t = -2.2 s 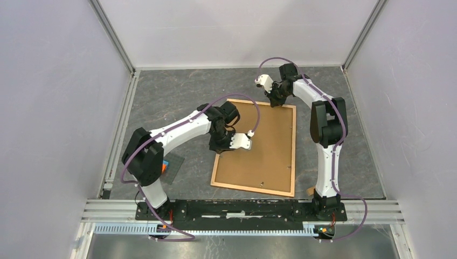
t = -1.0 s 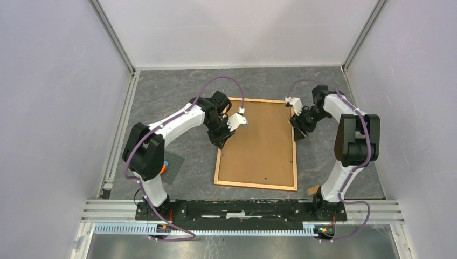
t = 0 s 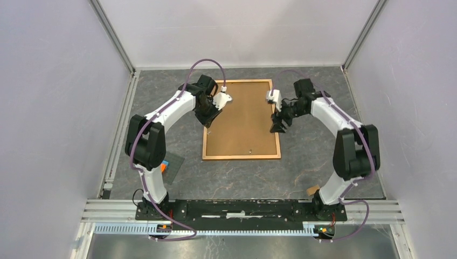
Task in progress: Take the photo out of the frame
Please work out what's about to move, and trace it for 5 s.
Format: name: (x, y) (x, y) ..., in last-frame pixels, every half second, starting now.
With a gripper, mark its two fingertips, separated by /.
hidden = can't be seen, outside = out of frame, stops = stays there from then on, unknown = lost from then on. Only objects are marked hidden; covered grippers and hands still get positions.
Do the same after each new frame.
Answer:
wooden picture frame: (241, 119) (237, 117) (235, 116) (232, 116) (233, 113) (236, 108) (236, 108) (236, 108) (236, 108) (236, 108) (239, 116)
orange-handled screwdriver: (208, 126) (206, 125) (204, 127) (202, 130) hidden hidden (203, 117) (203, 116) (204, 117) hidden hidden
robot's left gripper: (207, 124)/(209, 126) (205, 124)/(207, 125) (204, 124)/(206, 125) (204, 127)/(206, 128) (200, 124)/(201, 126) (211, 119)/(213, 121) (202, 113)/(204, 115) (203, 111)/(206, 112) (203, 113)/(205, 114) (207, 116)/(209, 117) (204, 98)/(206, 99)
robot's right gripper: (269, 131)/(271, 119) (267, 160)/(264, 148) (261, 154)/(260, 150) (259, 150)/(259, 150) (257, 149)/(257, 149) (253, 144)/(253, 144) (253, 145)/(253, 145) (253, 145)/(253, 145) (253, 145)/(253, 145) (253, 145)/(253, 145) (260, 150)/(260, 150)

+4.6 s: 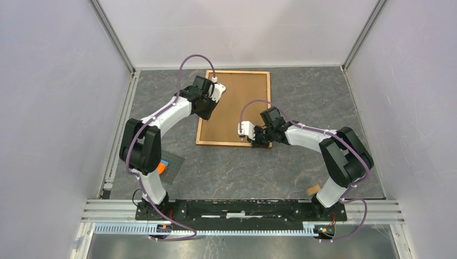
wooden picture frame: (236, 108) (239, 117) (241, 120) stops
robot's left gripper: (208, 116)/(210, 117) (203, 95)/(205, 96) (206, 92)/(208, 94) (206, 90)/(208, 92) (206, 95)/(208, 97) (206, 98)/(207, 99) (206, 100)/(207, 102) (205, 102)/(207, 104) (206, 104)/(207, 106) (216, 108)/(217, 110) (208, 108)/(209, 110)
robot's right gripper: (253, 145)/(253, 145) (262, 153)/(262, 152) (271, 136)/(274, 127) (273, 127)/(279, 124) (276, 125)/(276, 125) stops

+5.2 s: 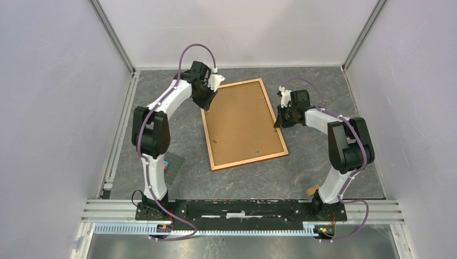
wooden picture frame: (242, 123) (242, 123) (242, 123) (242, 123) (243, 127) (246, 140) (246, 136) stops
robot's left gripper: (207, 108)/(208, 109) (207, 103)/(209, 104) (207, 103)/(209, 105) (210, 104)/(212, 105) (214, 103)/(216, 104) (208, 97)/(210, 98) (207, 110)/(209, 111) (209, 109)/(211, 111) (207, 110)/(209, 112) (206, 113)/(207, 115) (205, 117)/(206, 119)
robot's right gripper: (276, 126)/(276, 126) (276, 126)/(276, 126) (276, 126)/(276, 126) (276, 126)/(276, 126) (277, 126)/(277, 126) (279, 121)/(279, 121) (274, 115)/(276, 110) stops

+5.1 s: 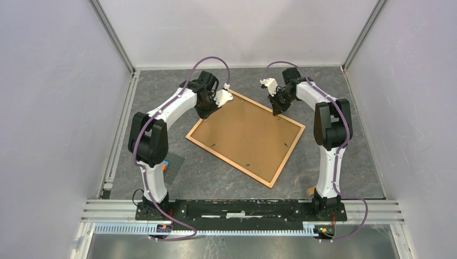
wooden picture frame: (246, 136) (246, 136) (246, 136) (246, 136) (246, 136) (245, 136) (237, 140) (233, 144) stops
robot's left gripper: (205, 115)/(206, 118) (207, 111)/(208, 113) (206, 114)/(207, 117) (207, 115)/(208, 117) (209, 117)/(210, 120) (215, 120)/(216, 122) (220, 100)/(222, 102) (229, 103)/(231, 104) (226, 102)/(228, 103) (222, 100)/(224, 101) (232, 105)/(234, 106)
robot's right gripper: (275, 114)/(275, 113) (275, 114)/(275, 113) (275, 114)/(275, 113) (275, 114)/(275, 113) (275, 114)/(275, 113) (274, 114)/(274, 113) (264, 115)/(264, 114) (259, 117)/(259, 116) stops

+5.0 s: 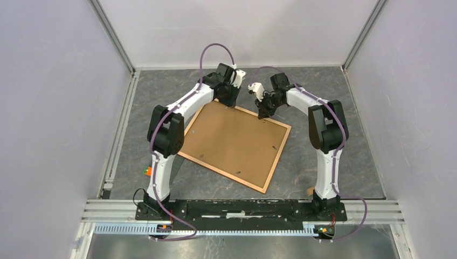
wooden picture frame: (233, 144) (233, 144) (233, 144) (233, 144) (233, 144) (233, 144) (233, 144) (255, 129) (252, 129) (237, 135) (228, 139)
orange-handled screwdriver: (231, 107) (221, 100) (220, 100) (222, 101) (222, 103) (221, 104) (220, 107) hidden hidden hidden (202, 98)
robot's left gripper: (232, 105)/(234, 106) (220, 98)/(223, 99) (221, 99)/(223, 99) (223, 99)/(225, 100) (224, 101)/(226, 102) (223, 103)/(225, 104) (221, 106)/(223, 107) (216, 101)/(219, 102) (213, 100)/(215, 101) (206, 97)/(208, 97) (201, 98)/(203, 98)
robot's right gripper: (259, 117)/(259, 116) (259, 117)/(259, 116) (259, 117)/(259, 116) (259, 117)/(259, 116) (259, 117)/(259, 116) (259, 117)/(259, 116) (260, 116)/(261, 116) (286, 113)/(287, 112) (280, 135)/(283, 133) (267, 134)/(269, 126) (255, 85)/(259, 68)

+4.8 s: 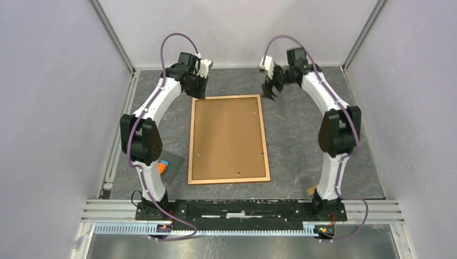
wooden picture frame: (228, 139) (228, 139) (234, 135) (242, 130) (247, 126) (244, 125) stops
orange-handled screwdriver: (202, 98) (201, 99) (201, 99) (201, 99) (202, 99) (219, 123) (231, 142) (233, 148) (233, 150) (230, 150) (224, 150)
robot's left gripper: (202, 97)/(204, 98) (200, 98)/(203, 99) (200, 99)/(202, 100) (200, 100)/(203, 100) (202, 98)/(204, 99) (214, 119)/(215, 120) (232, 140)/(232, 143) (234, 147)/(234, 150) (235, 148)/(235, 151) (233, 150)/(233, 152) (227, 154)/(226, 156)
robot's right gripper: (261, 97)/(266, 80) (249, 101)/(253, 87) (249, 98)/(250, 94) (272, 97)/(272, 95) (296, 121)/(299, 120) (287, 114)/(295, 111) (284, 118)/(289, 115) stops

